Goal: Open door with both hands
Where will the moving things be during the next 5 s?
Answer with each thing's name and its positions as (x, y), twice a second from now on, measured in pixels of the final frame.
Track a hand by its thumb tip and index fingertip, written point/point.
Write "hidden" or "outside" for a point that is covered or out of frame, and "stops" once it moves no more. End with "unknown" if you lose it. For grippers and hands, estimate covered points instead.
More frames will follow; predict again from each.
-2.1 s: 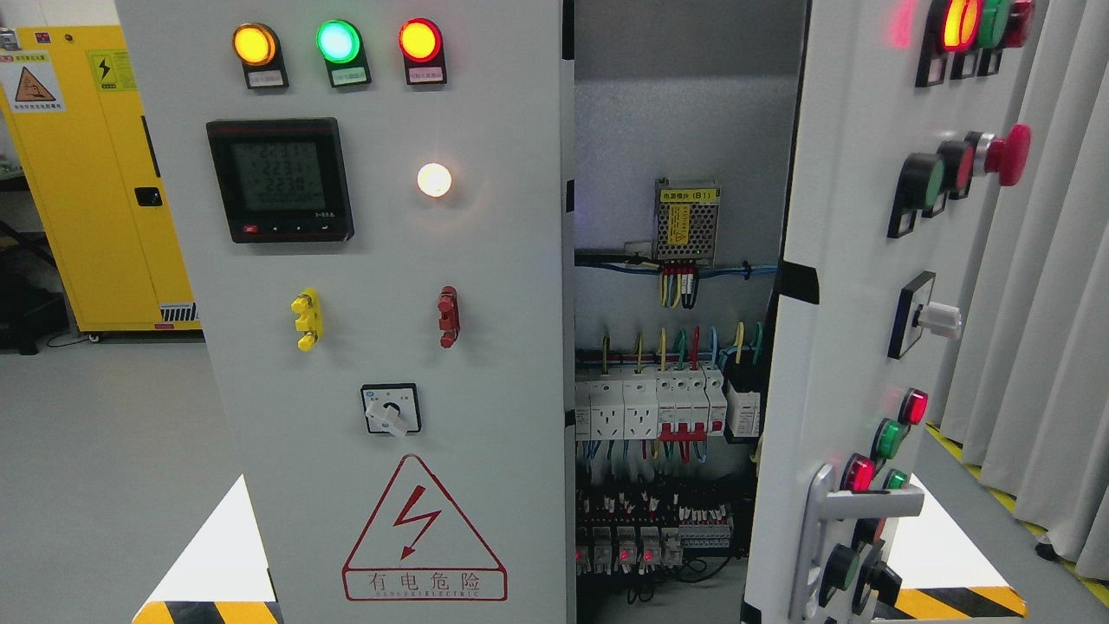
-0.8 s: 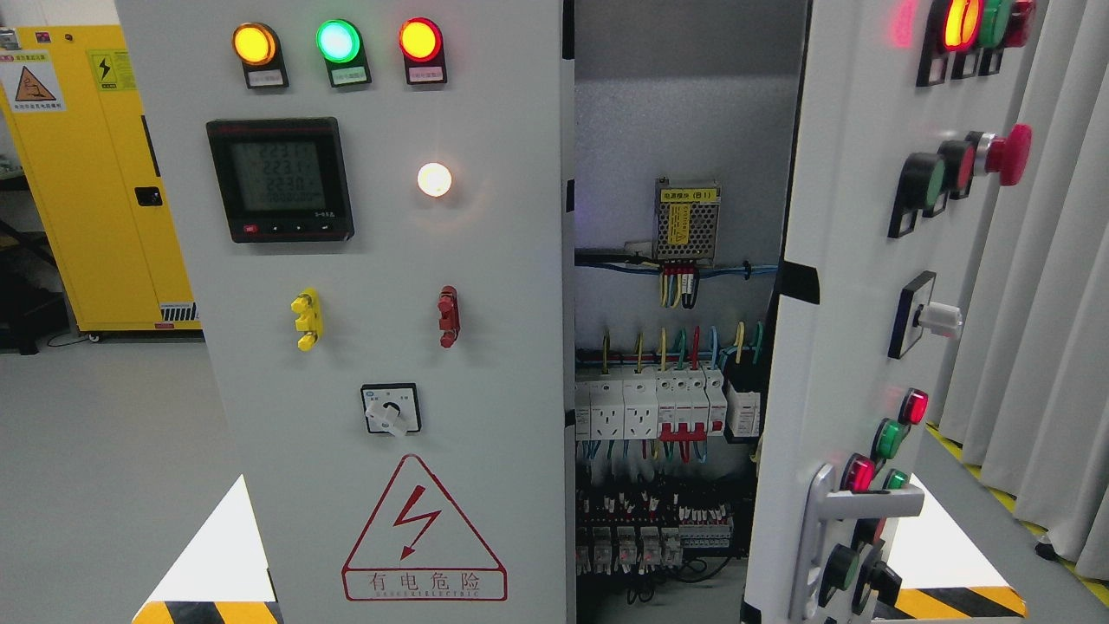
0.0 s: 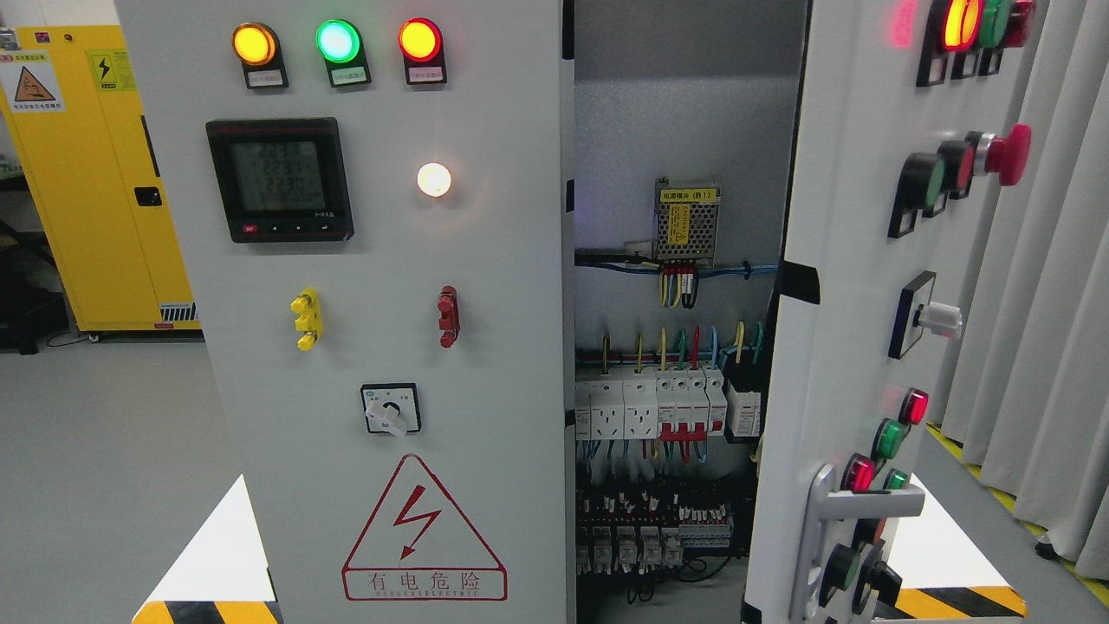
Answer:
grey cabinet door with buttons and handle: (880, 291) (880, 291) (880, 291) (880, 291) (880, 291) (880, 291) (880, 291) (902, 291) (948, 299) (1000, 316) (1018, 326)
left robot hand: outside (241, 591)/(392, 595) (264, 430)/(444, 464) (308, 289)/(507, 350) (437, 239)/(609, 313) (551, 219)/(713, 300) (661, 204)/(800, 286) (731, 194)/(858, 283) (786, 190)/(917, 287) (884, 188)/(1045, 291) (984, 184)/(1104, 291)

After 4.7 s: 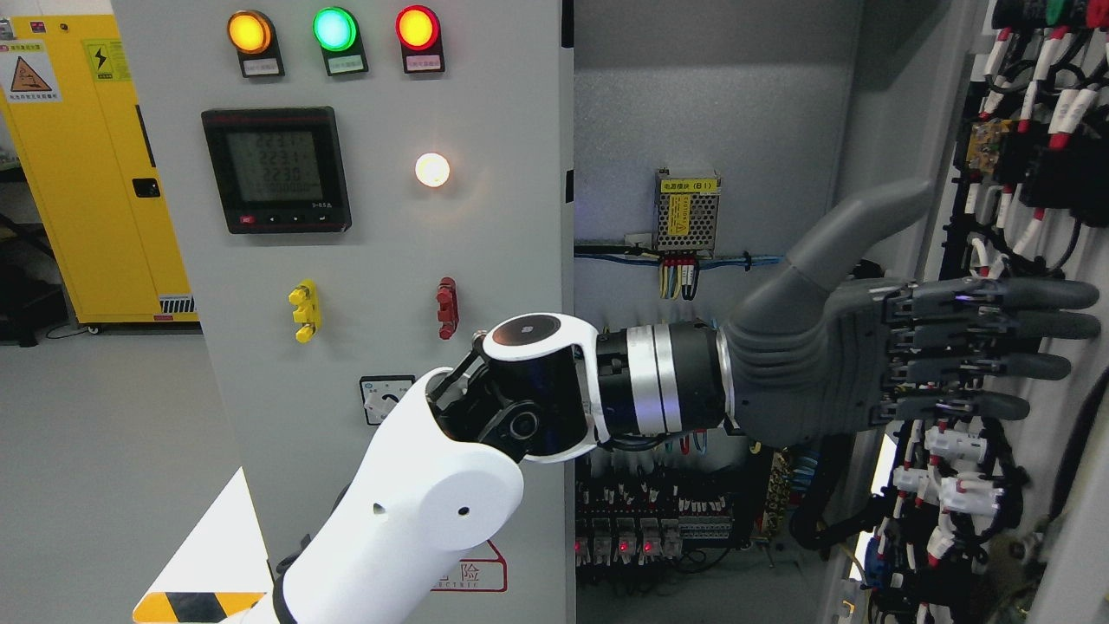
grey cabinet door with buttons and handle: (1012, 322) (1022, 329) (1026, 332) (1029, 333) stops
left robot hand: (931, 189)/(1097, 295) (1022, 180)/(1107, 288) (1084, 210)/(1107, 330) (1107, 261)/(1107, 386) (1036, 297)/(1077, 409) (912, 313)/(1022, 404) (837, 322)/(989, 400) outside outside outside outside

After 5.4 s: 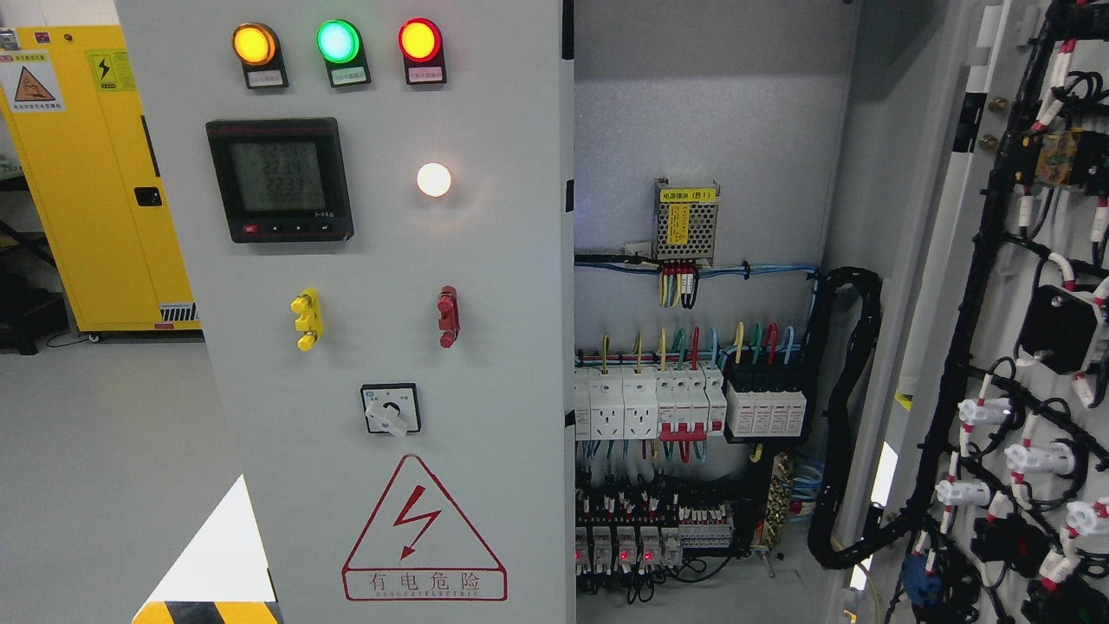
right robot hand: outside outside outside (691, 508)/(660, 435) (666, 450)/(638, 390) (631, 363)/(609, 325) (634, 326)/(608, 306) (632, 308)/(595, 294) (631, 290)/(579, 283) (629, 278)/(563, 277) (626, 272)/(553, 276)

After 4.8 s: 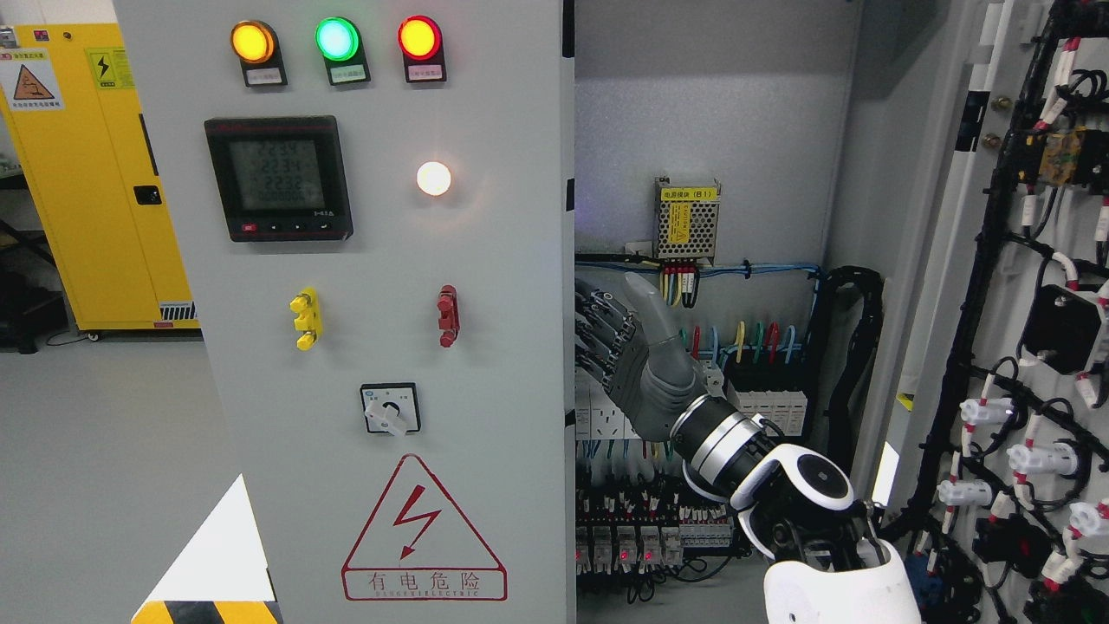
grey cabinet door with meter and warning sign: (381, 303) (381, 303) (380, 303) (364, 303) (283, 303) (213, 317) (150, 333) (98, 347) stops
right robot hand: (627, 274)/(556, 277) (624, 268)/(548, 274) (625, 263)/(542, 272) (623, 264)/(539, 274) (633, 297)/(543, 300) (565, 380)/(471, 385) (476, 475)/(379, 482) (404, 551)/(305, 562) outside outside outside

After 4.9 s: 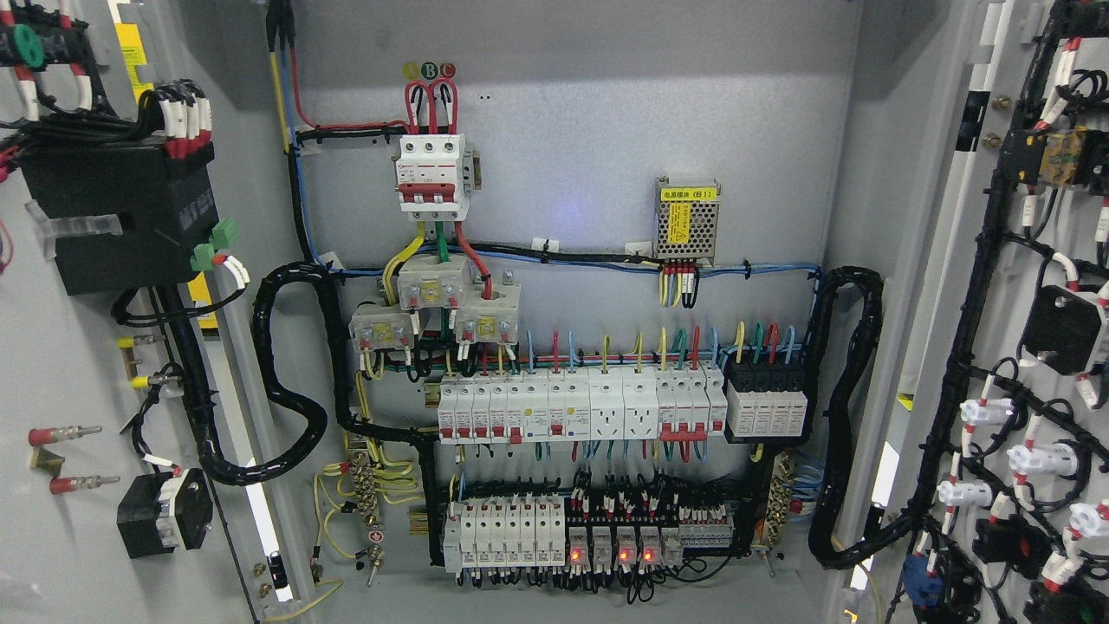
right robot hand: outside outside (477, 617)/(470, 589) (565, 622)/(558, 612) outside outside outside outside (957, 574)/(922, 510) (976, 570)/(946, 531) (998, 581)/(971, 559)

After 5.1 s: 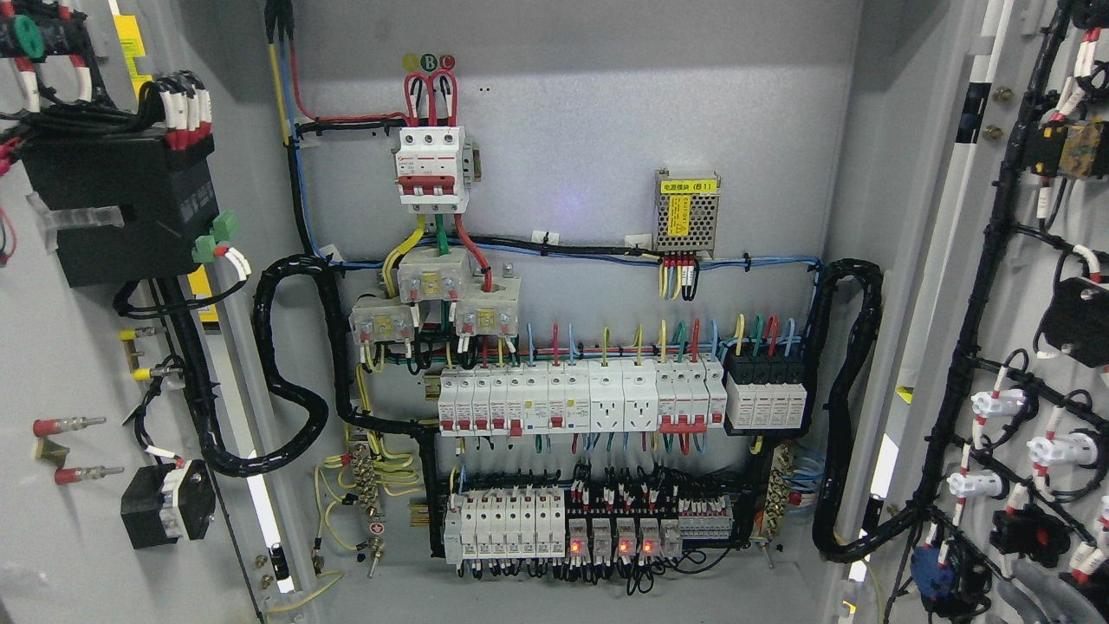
grey cabinet door with meter and warning sign: (94, 347) (90, 350) (87, 354) (81, 356) (77, 358) (75, 360) stops
right robot hand: (1003, 584)/(976, 565) (1027, 589)/(1004, 578) (1050, 595)/(1033, 591) outside outside outside outside outside outside outside outside

